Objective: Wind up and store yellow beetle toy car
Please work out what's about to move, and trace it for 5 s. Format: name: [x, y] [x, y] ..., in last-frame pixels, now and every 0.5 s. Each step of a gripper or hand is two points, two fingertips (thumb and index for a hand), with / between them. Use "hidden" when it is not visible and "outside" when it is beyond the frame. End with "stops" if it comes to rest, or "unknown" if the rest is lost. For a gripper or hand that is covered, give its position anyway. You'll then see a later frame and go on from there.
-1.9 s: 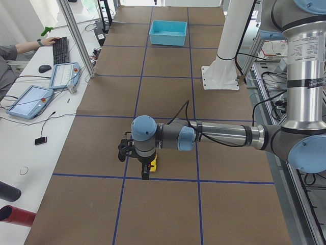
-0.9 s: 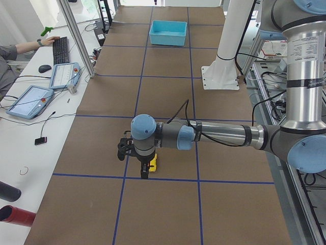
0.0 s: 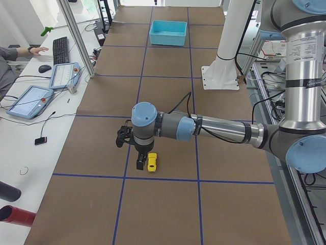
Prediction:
person's hand: [41, 55]/[48, 49] [40, 62]/[48, 59] [39, 68]/[47, 68] [39, 68]/[47, 68] outside outside outside outside outside outside outside
robot's left gripper: [141, 166]/[147, 149] [137, 154]/[149, 141] [137, 151]/[154, 146] [140, 152]/[156, 151] [145, 155]/[161, 155] [145, 157]/[161, 158] [143, 157]/[158, 158] [144, 156]/[158, 157] [144, 158]/[158, 159] stops

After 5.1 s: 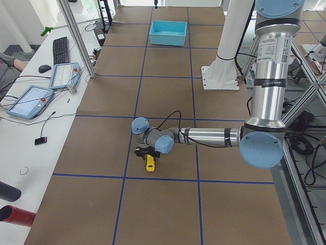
yellow beetle toy car: [150, 163] [152, 162] [153, 161] [154, 161] [154, 163] [154, 167] [154, 173] [155, 181] [156, 188] [159, 173] [163, 147]
robot's left gripper: [145, 159]/[155, 160] [147, 159]/[154, 159] [150, 156]/[157, 157] [152, 157]/[159, 158] [151, 159]/[158, 160] [150, 163]/[157, 164] [150, 168]/[158, 169] [151, 176]/[159, 177] [152, 183]/[160, 184] [154, 189]/[162, 190] [151, 192]/[168, 194]

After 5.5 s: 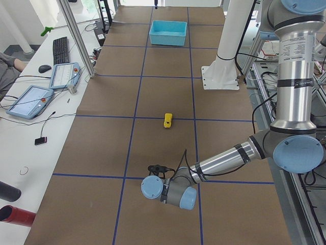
yellow beetle toy car: [168, 120] [173, 83] [174, 68] [174, 63] [175, 60] stops
robot's left gripper: [151, 190]/[167, 192] [147, 184]/[164, 186] [140, 174]/[157, 172] [135, 168]/[149, 158] [129, 164]/[138, 149] [131, 154]/[136, 138] [136, 160]/[138, 144] [143, 177]/[143, 159] [142, 178]/[142, 159] [142, 180]/[141, 162] [142, 184]/[141, 165]
robot's right gripper: [153, 14]/[154, 9] [153, 14]/[154, 9] [153, 14]/[154, 9] [152, 17]/[152, 13] [152, 23]/[150, 19] [156, 33]/[150, 29] [161, 41]/[154, 36] [168, 46]/[159, 41] [178, 57]/[169, 53] [179, 62]/[170, 58] [180, 63]/[170, 59]

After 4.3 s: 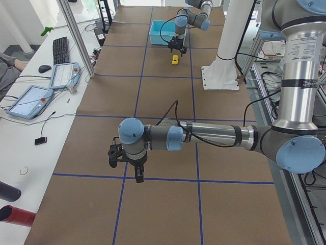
yellow beetle toy car: [175, 60] [175, 60] [175, 60] [175, 60] [174, 60] [172, 49] [169, 38] [167, 30] stops
robot's left gripper: [141, 178]/[140, 160] [142, 183]/[142, 164] stops
robot's right gripper: [179, 60]/[169, 57] [180, 63]/[171, 59] [179, 63]/[169, 59] [178, 64]/[169, 60] [175, 65]/[170, 63] [172, 59]/[167, 57] [168, 43]/[163, 42] [167, 34]/[163, 33] [166, 37]/[161, 36] stops

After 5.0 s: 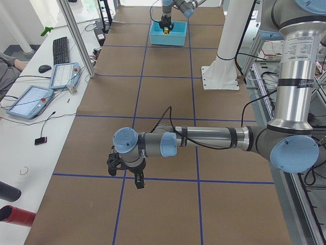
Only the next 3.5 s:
robot's left gripper: [142, 184]/[141, 166] [142, 184]/[141, 166] [143, 185]/[142, 166] [148, 184]/[146, 166] stops
robot's right gripper: [166, 38]/[161, 37] [167, 37]/[159, 36] [165, 28]/[157, 26] [163, 11]/[157, 7] [162, 9]/[162, 4] [160, 10]/[162, 5] stops

